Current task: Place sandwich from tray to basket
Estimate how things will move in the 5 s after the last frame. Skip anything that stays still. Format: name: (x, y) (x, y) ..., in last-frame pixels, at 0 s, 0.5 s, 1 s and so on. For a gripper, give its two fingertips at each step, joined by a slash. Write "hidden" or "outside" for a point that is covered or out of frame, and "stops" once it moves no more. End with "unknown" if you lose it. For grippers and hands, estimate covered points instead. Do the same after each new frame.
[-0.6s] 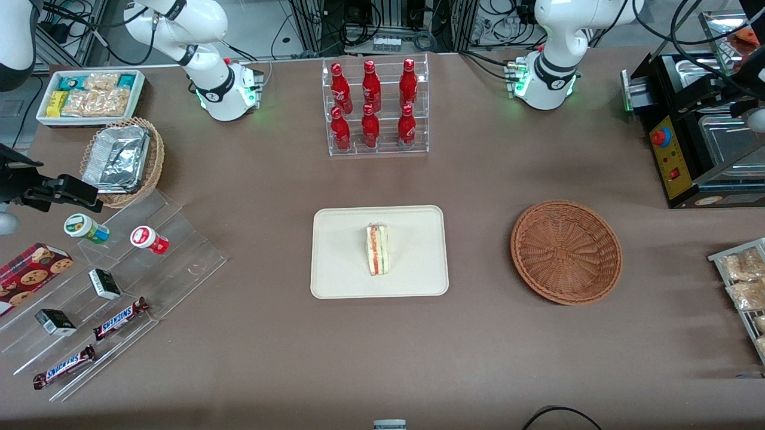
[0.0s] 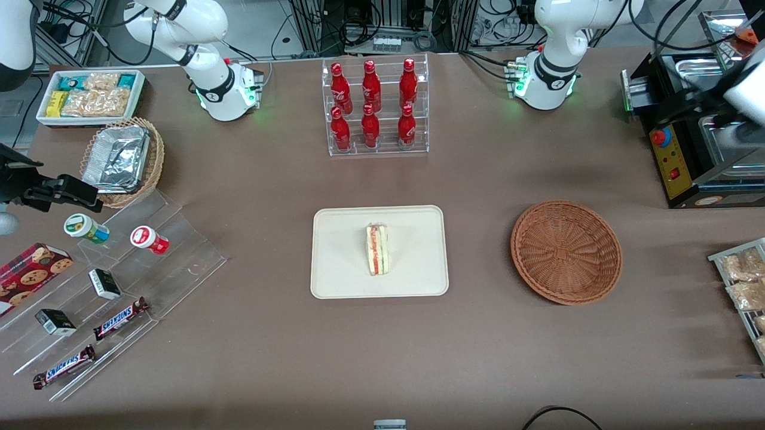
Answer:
triangular sandwich: (378, 248) (378, 248) (378, 248) (378, 248) (378, 248) (378, 248) (379, 250) (385, 256) (453, 283) (538, 282) (564, 269)
gripper: (655, 127)/(708, 125) (560, 186)/(606, 182) (446, 218)/(485, 210) (390, 228)/(425, 222) (369, 237)/(400, 228) (364, 238)/(395, 230) (368, 234)/(387, 230) (380, 240)/(385, 238) (443, 265)/(446, 261) (536, 275)/(538, 270) (572, 267)/(573, 262)

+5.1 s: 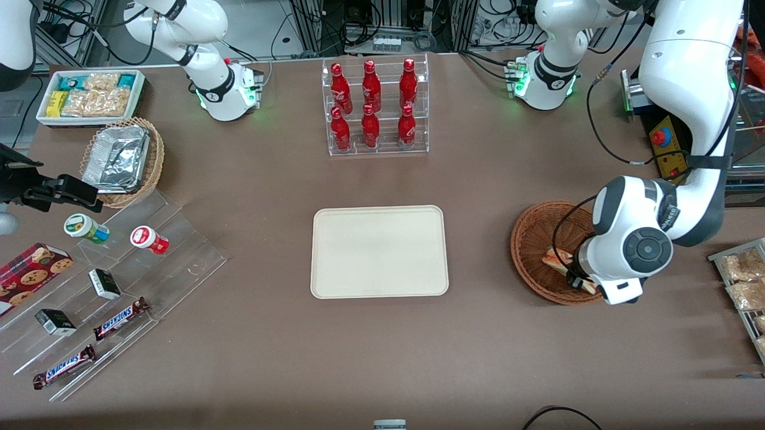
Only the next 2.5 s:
triangular sandwich: (569, 266) (566, 256) (565, 250) stops
gripper: (570, 265)/(572, 261) (562, 246)/(564, 242) (563, 252)/(572, 233) (588, 248)/(605, 214) (621, 203)/(656, 175) (656, 151)/(706, 139)

